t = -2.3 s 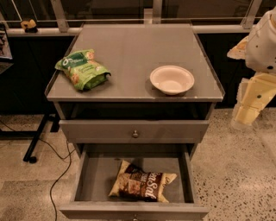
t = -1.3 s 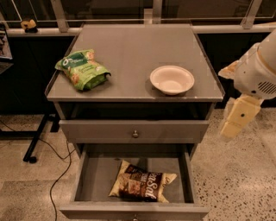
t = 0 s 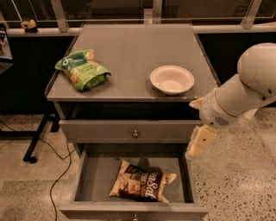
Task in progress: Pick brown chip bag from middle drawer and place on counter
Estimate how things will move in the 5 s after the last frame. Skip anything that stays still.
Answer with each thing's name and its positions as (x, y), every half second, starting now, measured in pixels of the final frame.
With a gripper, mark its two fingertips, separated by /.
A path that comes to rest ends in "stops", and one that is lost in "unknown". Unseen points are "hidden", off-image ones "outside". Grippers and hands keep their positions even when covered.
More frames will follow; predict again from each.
robot gripper: (190, 104)/(188, 158) (190, 112)/(186, 166) (190, 120)/(185, 174) (187, 133)/(183, 183) (185, 140)/(181, 189) (183, 146)/(178, 192) (176, 150)/(170, 192) (167, 153)/(161, 191) (165, 156)/(158, 192) (165, 158)/(157, 193) (166, 160)/(156, 194)

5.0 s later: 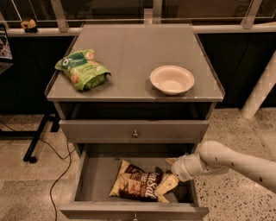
brown chip bag: (141, 183) (141, 183) (141, 183) (141, 183) (141, 183) (141, 183) (141, 182) (140, 182) (141, 181) (144, 176) (143, 173)
robot gripper: (166, 160)/(156, 194) (166, 161)/(155, 195) (165, 162)/(154, 196) (163, 164)/(152, 195) (161, 167)/(151, 193) (158, 172)/(150, 189) (154, 177)/(150, 184) (154, 177)/(150, 184) (155, 177)/(151, 183) (156, 170)/(152, 177) (155, 166)/(151, 173)

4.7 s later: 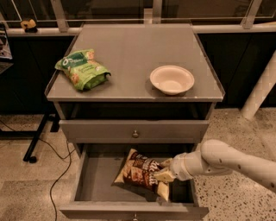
brown chip bag: (144, 174) (143, 172) (141, 170) (139, 167) (137, 162) (135, 150) (134, 136) (134, 126) (134, 116) (132, 90) (132, 71)
robot gripper: (156, 168)/(152, 174) (154, 165)/(150, 172) (153, 162)/(149, 170) (151, 159)/(147, 167) (149, 154)/(144, 163) (146, 139)/(141, 151) (144, 123)/(138, 136) (143, 113)/(138, 127) (143, 103)/(137, 117) (143, 76)/(136, 90) (143, 57)/(136, 69)

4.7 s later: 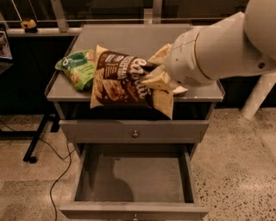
brown chip bag: (132, 81) (132, 65) (131, 60) (124, 48) (127, 41) (134, 36) (137, 35) (140, 37) (140, 41) (142, 51) (151, 69)
robot gripper: (143, 67)/(136, 81) (143, 51)/(136, 64) (143, 46)/(136, 58) (136, 34)/(129, 47) (137, 28)/(131, 39) (141, 24)/(136, 33) (143, 24)/(138, 32) (144, 25)/(140, 33) (143, 26)/(139, 36) (142, 27)/(137, 42) (142, 27)/(134, 53)

